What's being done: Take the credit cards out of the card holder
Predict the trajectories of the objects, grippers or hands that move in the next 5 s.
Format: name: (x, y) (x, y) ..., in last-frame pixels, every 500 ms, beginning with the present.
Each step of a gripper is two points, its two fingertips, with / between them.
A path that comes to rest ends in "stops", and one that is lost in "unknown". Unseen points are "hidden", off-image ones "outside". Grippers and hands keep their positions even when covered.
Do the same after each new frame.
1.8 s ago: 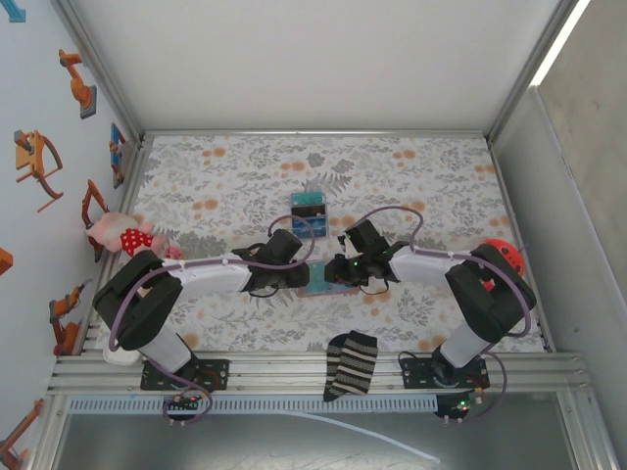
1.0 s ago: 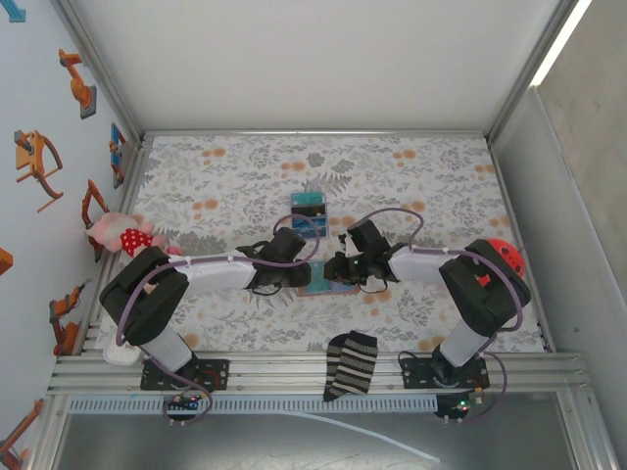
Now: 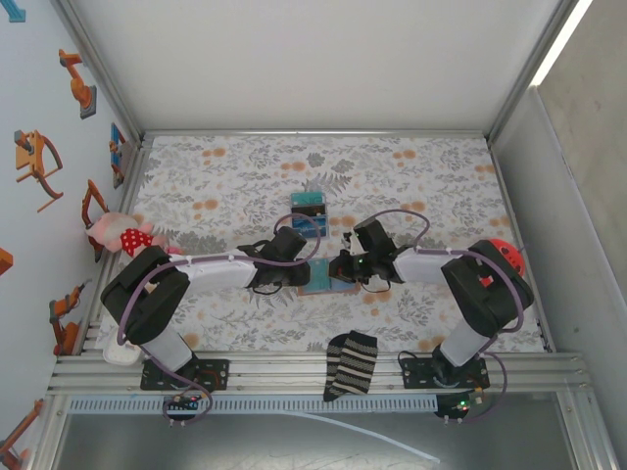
teal credit card: (318, 275) (322, 275) (325, 274) (328, 274) (327, 274) (325, 273) (326, 273) (330, 268) (328, 259) (326, 249) (327, 256)
robot's left gripper: (298, 275)/(306, 275) (297, 274)/(305, 275) (298, 267)/(306, 269) (317, 268)/(323, 270) (315, 272)/(319, 274) (315, 274)/(318, 275) (316, 274)/(318, 274) (310, 264)/(318, 267) (278, 228)/(308, 238) (300, 233)/(315, 255) (311, 247)/(316, 264)
robot's right gripper: (328, 273)/(328, 273) (333, 274)/(333, 274) (335, 273)/(335, 273) (336, 273)/(336, 273) (337, 272)/(337, 272) (330, 270)/(332, 271) (330, 271)/(331, 271) (341, 265)/(341, 265) (343, 252)/(343, 252) (332, 249)/(332, 249) (328, 258)/(328, 258)

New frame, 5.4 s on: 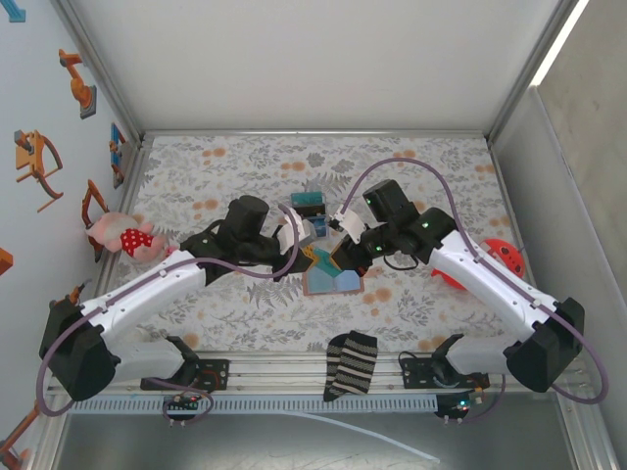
teal credit card: (328, 261) (319, 254) (305, 239) (308, 238) (312, 238) (317, 246) (317, 251) (314, 248) (305, 224) (295, 200) (301, 197)
robot's left gripper: (317, 260)/(317, 261) (309, 255)/(309, 255) (294, 245)/(294, 245) (295, 244)/(295, 244) (292, 236)/(299, 253) (293, 213)/(304, 236) (312, 239)/(315, 251) (313, 243)/(313, 243) (293, 211)/(293, 212) (293, 197)/(294, 197) (305, 185)/(305, 185)
robot's right gripper: (330, 260)/(330, 260) (343, 249)/(354, 237) (328, 247)/(338, 233) (314, 244)/(316, 237) (321, 243)/(321, 243) (326, 251)/(326, 251) (324, 256)/(324, 256) (326, 255)/(330, 247) (341, 244)/(368, 226) (345, 239)/(378, 228) (352, 234)/(387, 228)

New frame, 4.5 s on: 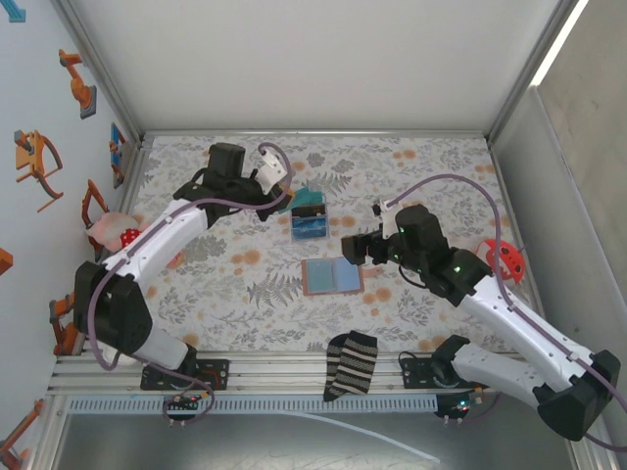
teal credit card: (295, 200) (301, 197) (307, 195) stops
robot's left gripper: (294, 197)/(294, 197) (305, 185)/(306, 185) (307, 192)/(307, 192) (308, 191)/(308, 192) (308, 191)/(309, 196) (307, 194)/(308, 203) (291, 214)/(296, 223) (247, 217)/(277, 237) (215, 227)/(251, 233) (208, 229)/(244, 231) (209, 230)/(245, 231)
robot's right gripper: (345, 239)/(378, 228) (352, 234)/(387, 228) (358, 231)/(393, 227) (359, 231)/(394, 226) (357, 232)/(392, 227) (354, 236)/(384, 232) (347, 246)/(373, 243) (330, 265)/(356, 260) (313, 267)/(335, 261) (309, 281)/(330, 273) (310, 282)/(331, 274)

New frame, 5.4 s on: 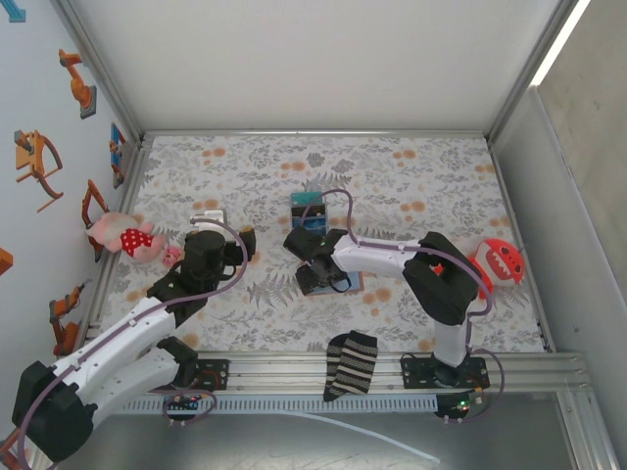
robot's left gripper: (208, 229)/(245, 230) (208, 227)/(245, 227) (207, 226)/(244, 227) (209, 227)/(245, 228) (208, 228)/(245, 229) (208, 227)/(245, 228) (211, 220)/(248, 222) (215, 218)/(252, 220) (216, 217)/(253, 220) (228, 225)/(264, 231) (253, 250)/(285, 261)
robot's right gripper: (308, 285)/(330, 276) (313, 282)/(333, 274) (320, 278)/(335, 271) (311, 282)/(327, 275) (315, 284)/(330, 278) (319, 281)/(327, 278) (314, 281)/(319, 279) (321, 277)/(330, 274) (341, 274)/(351, 272) (353, 276)/(362, 275) (338, 269)/(345, 269)

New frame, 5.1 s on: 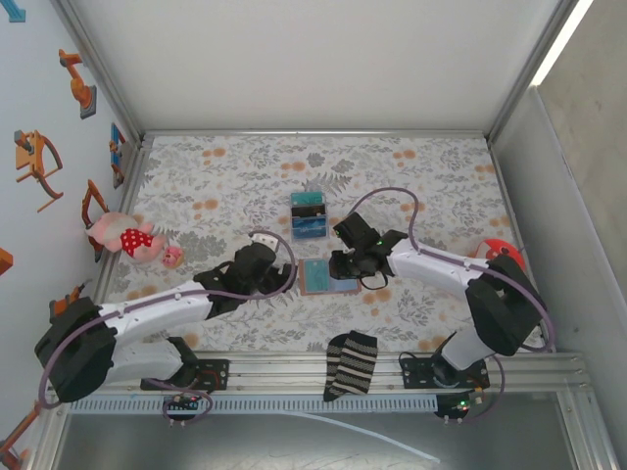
robot's left gripper: (257, 255)/(289, 266) (267, 260)/(298, 272) (271, 261)/(301, 274) (272, 262)/(302, 276) (271, 263)/(301, 277) (270, 263)/(300, 278) (270, 263)/(300, 278) (270, 263)/(299, 278) (272, 255)/(302, 271) (286, 245)/(315, 262) (285, 250)/(314, 268)
robot's right gripper: (334, 270)/(340, 270) (324, 275)/(329, 275) (324, 276)/(329, 276) (323, 276)/(328, 277) (322, 276)/(326, 278) (322, 276)/(324, 277) (325, 275)/(325, 275) (331, 276)/(331, 276) (334, 275)/(334, 275) stops

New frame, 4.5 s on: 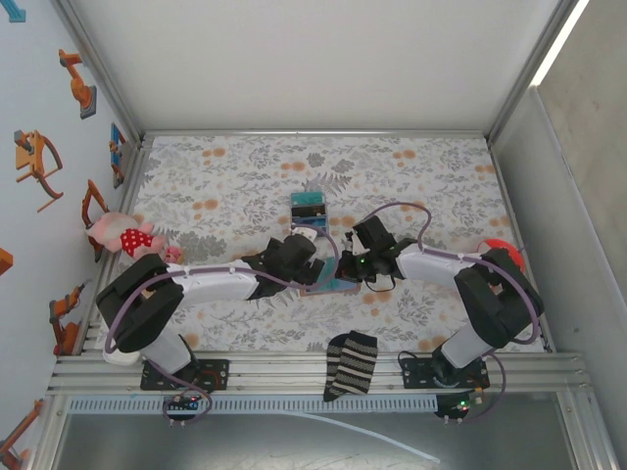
teal credit card: (328, 274) (327, 272) (324, 271) (322, 271) (327, 270) (331, 266) (328, 259) (321, 261) (317, 268) (310, 265) (297, 249)
robot's left gripper: (286, 245)/(315, 262) (285, 250)/(314, 268) (287, 252)/(315, 270) (287, 252)/(315, 270) (287, 253)/(314, 270) (283, 246)/(313, 263) (262, 225)/(295, 238) (282, 236)/(302, 259) (307, 256)/(311, 267) (308, 266)/(308, 266) (281, 247)/(281, 247)
robot's right gripper: (336, 275)/(336, 275) (336, 273)/(336, 273) (331, 272)/(334, 272) (326, 269)/(329, 271) (331, 271)/(331, 271) (339, 265)/(339, 265) (336, 258)/(336, 258) (324, 259)/(324, 259) (321, 268)/(321, 268) (321, 270)/(327, 258) (327, 256)/(338, 245)

